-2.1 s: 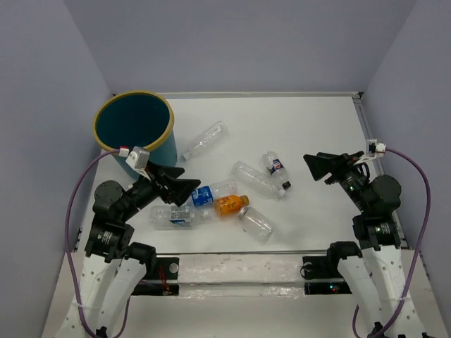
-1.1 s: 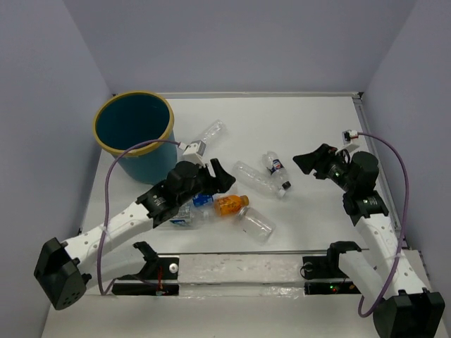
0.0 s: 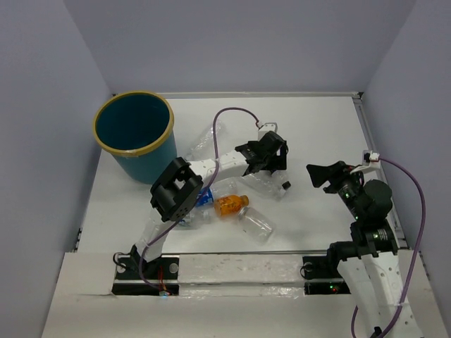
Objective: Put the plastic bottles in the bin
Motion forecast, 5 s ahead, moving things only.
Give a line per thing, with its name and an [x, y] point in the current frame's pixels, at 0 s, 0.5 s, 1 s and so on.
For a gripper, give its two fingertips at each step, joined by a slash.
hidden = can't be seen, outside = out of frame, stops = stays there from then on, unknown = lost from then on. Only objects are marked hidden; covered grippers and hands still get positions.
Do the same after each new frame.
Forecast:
small bottle with black cap: [276, 169] [278, 166] [241, 135] [146, 72] [123, 108] [145, 142] hidden hidden hidden hidden hidden
clear unlabelled bottle: [257, 180] [256, 182] [253, 182] [252, 180] [255, 179] [257, 180] [261, 176] [238, 128] [170, 100] [144, 118] hidden
robot's left gripper: [261, 164]/[283, 164] [268, 165]/[284, 165] [273, 135]/[288, 135] [144, 63]/[161, 55] [96, 104]/[111, 91] [99, 121]/[122, 104] [149, 111]/[175, 108] [150, 129]/[176, 132] [131, 133]/[155, 144] [137, 134]/[161, 145] [180, 117]/[204, 121]
robot's right gripper: [307, 164]/[320, 166] [301, 169]/[314, 168] [294, 173]/[305, 171] [278, 173]/[288, 175] [246, 167]/[265, 160] [241, 170]/[259, 158] [245, 164]/[254, 158] [227, 107]/[240, 100] [144, 56]/[156, 50] [127, 93]/[148, 82] [228, 103]/[247, 98]

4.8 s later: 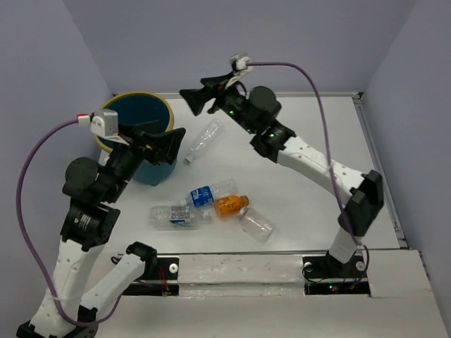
clear unlabelled bottle: [204, 140] hidden hidden [204, 140] [204, 140] [211, 138] [207, 105] [156, 88] [135, 111] [149, 142] [149, 142]
clear jar with silver lid: [256, 224] [256, 224] [256, 224] [256, 224] [256, 224] [257, 224] [260, 215] [259, 204] [252, 197] [227, 176] [170, 121]
robot's left gripper: [162, 119]/[186, 126] [218, 114]/[244, 120] [215, 120]/[238, 127] [206, 120]/[226, 127] [201, 129]/[220, 136] [208, 130]/[221, 135] [225, 84]/[242, 88] [127, 62]/[149, 57] [105, 81]/[128, 70] [108, 84]/[134, 72] [126, 118]/[152, 113]
robot's right gripper: [180, 88]/[201, 78] [254, 177]/[272, 174] [257, 196]/[273, 189] [253, 216]/[269, 208] [244, 224]/[262, 211] [243, 223]/[262, 210] [246, 217]/[262, 206] [247, 207]/[263, 196] [237, 199]/[253, 186] [215, 178]/[230, 164] [156, 120]/[173, 104]

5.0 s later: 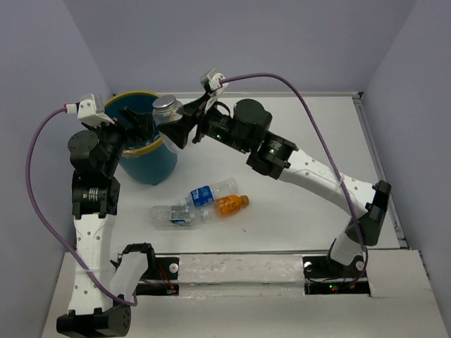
clear unlabelled bottle: [149, 142] [149, 142] [149, 142] [150, 142] [154, 138] [157, 135] stops
clear jar with silver lid: [171, 123] [151, 103] [139, 101] [135, 109] [134, 138] [133, 140] stops
orange bottle: [230, 205] [230, 205] [230, 205] [230, 205] [230, 205] [230, 205] [230, 205] [232, 209] [234, 205] [187, 149] [148, 129]
robot's left gripper: [127, 118]/[152, 112] [114, 130]/[141, 121] [110, 133]/[138, 124] [92, 132]/[121, 118] [98, 130]/[129, 121] [157, 154]/[179, 157] [185, 164]/[203, 170] [176, 165]/[197, 168] [176, 166]/[197, 169] [138, 143]/[161, 149] [123, 152]/[148, 154]
robot's right gripper: [159, 123]/[176, 108] [133, 102]/[152, 90] [124, 99]/[142, 90] [124, 104]/[141, 95] [140, 126]/[158, 113] [221, 194]/[234, 175] [227, 213]/[235, 190] [223, 218]/[229, 196] [225, 213]/[230, 199] [189, 164]/[198, 148] [122, 97]/[138, 81]

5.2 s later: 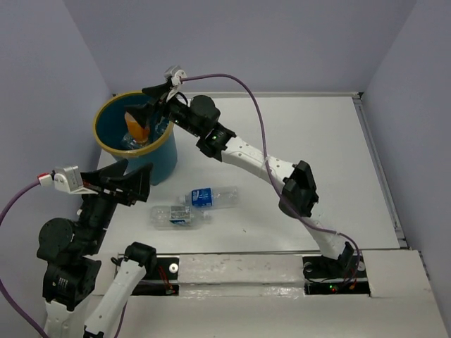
orange bottle: [137, 127] [147, 126] stops
clear bottle with blue label: [210, 197] [210, 199] [210, 199] [210, 199] [210, 199] [210, 201] [211, 199] [218, 173] [188, 108] [123, 91] [141, 132]
robot's left gripper: [129, 156]/[153, 158] [176, 159]/[198, 164] [214, 183]/[233, 198] [218, 189]/[238, 203] [219, 189]/[236, 207] [216, 189]/[231, 207] [212, 185]/[225, 200] [224, 156]/[238, 168] [175, 85]/[198, 86] [94, 81]/[116, 67] [100, 104]/[126, 87]
robot's right gripper: [125, 104]/[143, 88] [226, 124]/[243, 112] [260, 177]/[276, 169] [272, 186]/[287, 178] [269, 191]/[283, 182] [269, 192]/[283, 183] [269, 195]/[282, 185] [264, 204]/[275, 192] [245, 216]/[254, 203] [196, 222]/[204, 201] [175, 232]/[180, 207]

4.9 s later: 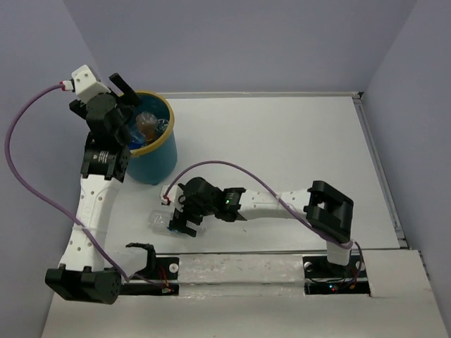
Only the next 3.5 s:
clear unlabelled bottle: [160, 131] [159, 130] [159, 130] hidden hidden [155, 121] stops
clear bottle with blue label: [140, 130] [142, 139] [142, 139] [141, 139] [140, 137] stops
large clear bottle with white-blue label: [176, 224] [176, 224] [159, 186] [136, 117] [131, 107] [118, 127] stops
robot's left gripper: [100, 101]/[126, 85] [108, 131]/[135, 122] [92, 130]/[123, 130] [95, 136]/[124, 141] [115, 140]/[142, 144] [114, 139]/[140, 144] [139, 142]/[162, 148] [151, 149]/[172, 156]
robot's right gripper: [177, 230]/[182, 205] [176, 233]/[180, 216] [159, 200]/[168, 181] [129, 127]/[143, 112] [118, 111]/[136, 95] [133, 122]/[153, 102] [227, 147]/[248, 131] [304, 178]/[320, 165]

